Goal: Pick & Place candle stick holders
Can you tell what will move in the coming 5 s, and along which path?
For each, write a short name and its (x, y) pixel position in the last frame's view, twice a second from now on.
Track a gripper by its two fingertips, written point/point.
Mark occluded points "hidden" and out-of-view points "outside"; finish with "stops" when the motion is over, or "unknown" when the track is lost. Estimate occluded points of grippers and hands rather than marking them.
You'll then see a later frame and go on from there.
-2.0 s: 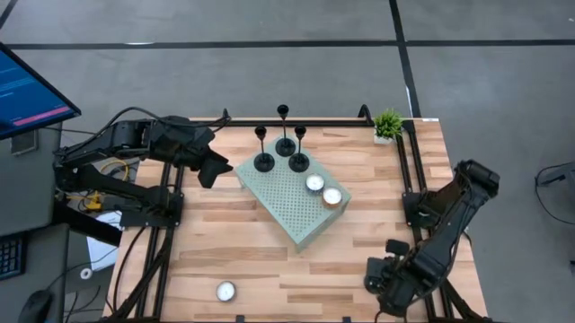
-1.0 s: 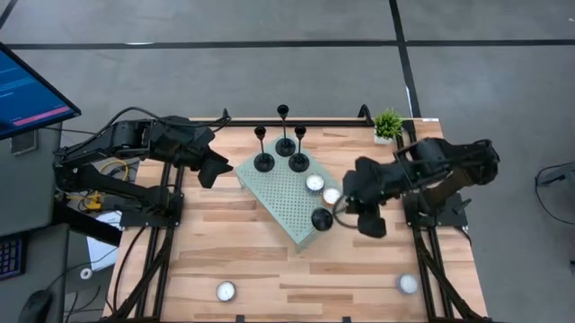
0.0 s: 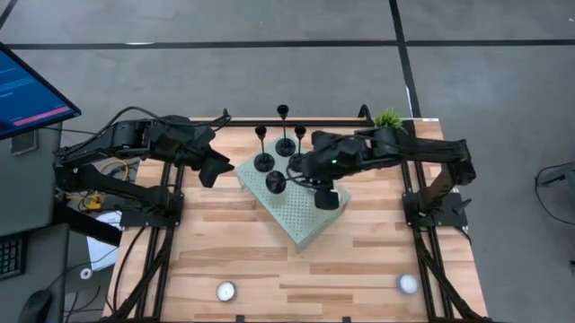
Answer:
left gripper: (234, 168)/(217, 136) (236, 167)/(218, 136) (237, 167)/(219, 135) (238, 167)/(219, 135) (239, 170)/(222, 138) (252, 215)/(237, 185) (276, 231)/(270, 200) (289, 214)/(280, 186) (294, 206)/(281, 179) (295, 202)/(282, 175) (293, 193)/(279, 167)
right gripper: (305, 180)/(303, 173) (301, 182)/(298, 175) (296, 183)/(293, 176) (295, 188)/(290, 168) (327, 181)/(320, 154) (355, 161)/(360, 139) (368, 152)/(381, 132) (377, 149)/(388, 128) (379, 150)/(389, 127) (379, 158)/(384, 135) (381, 164)/(385, 142)

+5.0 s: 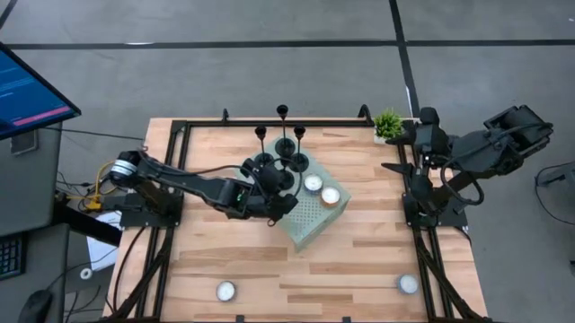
left gripper: (293, 193)/(279, 167) (287, 192)/(273, 167) (257, 240)/(257, 208) (231, 287)/(239, 257) (218, 294)/(230, 266) (221, 282)/(229, 253) (229, 242)/(225, 223) (229, 239)/(225, 219) (230, 235)/(225, 215) stops
right gripper: (381, 164)/(385, 142) (380, 163)/(384, 141) (381, 170)/(385, 147) (381, 170)/(385, 148) (376, 186)/(380, 166) (393, 226)/(386, 196) (396, 276)/(388, 250) (403, 286)/(393, 260) (409, 295)/(399, 270) (410, 296)/(399, 272) (410, 293)/(402, 275)

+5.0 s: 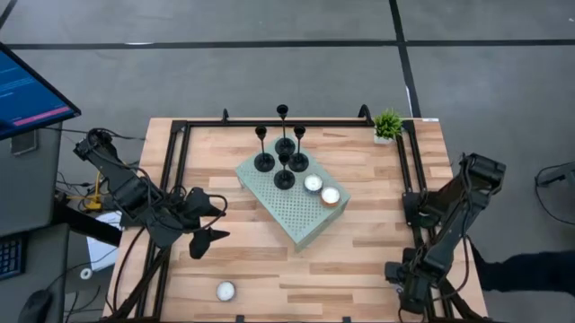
blue candle tin: (407, 284) hidden hidden hidden (302, 221) (294, 211) (289, 206) stops
left gripper: (231, 233)/(226, 214) (228, 231)/(225, 212) (228, 231)/(225, 212) (228, 231)/(225, 212) (228, 231)/(225, 212) (228, 231)/(225, 212) (228, 231)/(225, 212) (228, 231)/(225, 212) (228, 231)/(225, 212) (227, 235)/(224, 215) (222, 259)/(223, 238)
right gripper: (410, 293)/(402, 275) (411, 295)/(402, 276) (385, 279)/(379, 261) (343, 254)/(337, 236) (304, 230)/(299, 212) (295, 221)/(292, 201) (290, 216)/(288, 196) (289, 215)/(287, 195) (289, 216)/(287, 194) (291, 218)/(288, 192) (307, 226)/(301, 197)

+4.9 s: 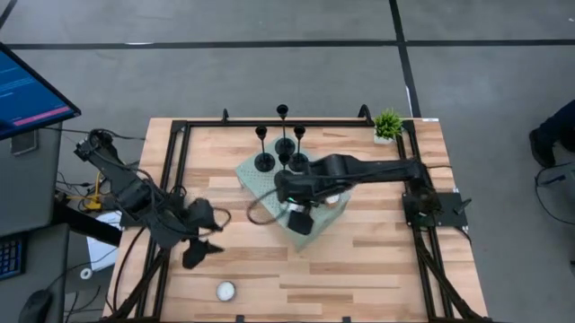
grey candle tin: (226, 291) (226, 291) hidden hidden hidden hidden (251, 261) (277, 244) (292, 229) (298, 221) (301, 221)
left gripper: (225, 249)/(223, 230) (210, 295)/(225, 269) (215, 300)/(229, 274) (219, 304)/(233, 279) (221, 301)/(232, 282) (223, 301)/(234, 282) (246, 270)/(253, 251) (274, 253)/(278, 234) (291, 239)/(293, 219) (296, 231)/(298, 211) (297, 234)/(299, 206)
right gripper: (299, 218)/(295, 189) (336, 258)/(328, 226) (339, 274)/(338, 244) (343, 289)/(348, 262) (344, 293)/(350, 266) stops

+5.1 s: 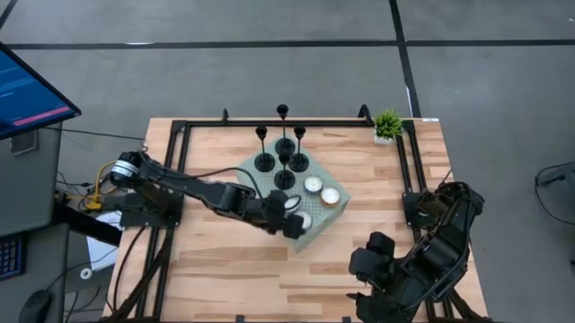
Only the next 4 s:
left gripper: (297, 234)/(299, 205) (269, 214)/(265, 200) (156, 162)/(160, 143) (167, 224)/(193, 207) (170, 239)/(198, 224) (178, 246)/(201, 231) (184, 255)/(206, 243) (179, 263)/(202, 252) (185, 265)/(207, 254)
right gripper: (346, 295)/(351, 269) (361, 251)/(369, 213) (422, 168)/(418, 130) (416, 187)/(406, 157) (403, 203)/(392, 178) (387, 219)/(378, 194) (378, 224)/(373, 199) stops

